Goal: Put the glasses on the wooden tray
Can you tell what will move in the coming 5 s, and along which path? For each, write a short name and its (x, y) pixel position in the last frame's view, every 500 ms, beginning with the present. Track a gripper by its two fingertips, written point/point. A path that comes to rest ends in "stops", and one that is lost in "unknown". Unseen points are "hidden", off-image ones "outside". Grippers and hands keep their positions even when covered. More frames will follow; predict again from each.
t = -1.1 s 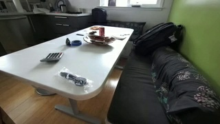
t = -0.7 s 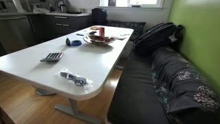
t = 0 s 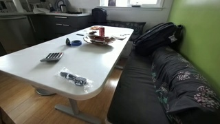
black sunglasses: (68, 42) (68, 42) (68, 42) (68, 42) (68, 42) (68, 42) (68, 42) (69, 40) (74, 34) (82, 27) (95, 29)
gripper: outside outside/(46, 1) (62, 7)/(53, 10) (62, 14)/(52, 15) (70, 23)/(60, 24) (76, 37)/(66, 38) (73, 40)/(66, 40) (69, 39)/(68, 39) (74, 27)/(73, 27) (80, 23)/(80, 23) (96, 25)/(96, 25)

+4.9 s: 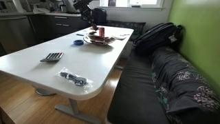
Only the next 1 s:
black sunglasses: (95, 28) (95, 31) (92, 37)
gripper: (94, 24)/(93, 25) (95, 28)/(94, 29) (90, 34)/(89, 34)

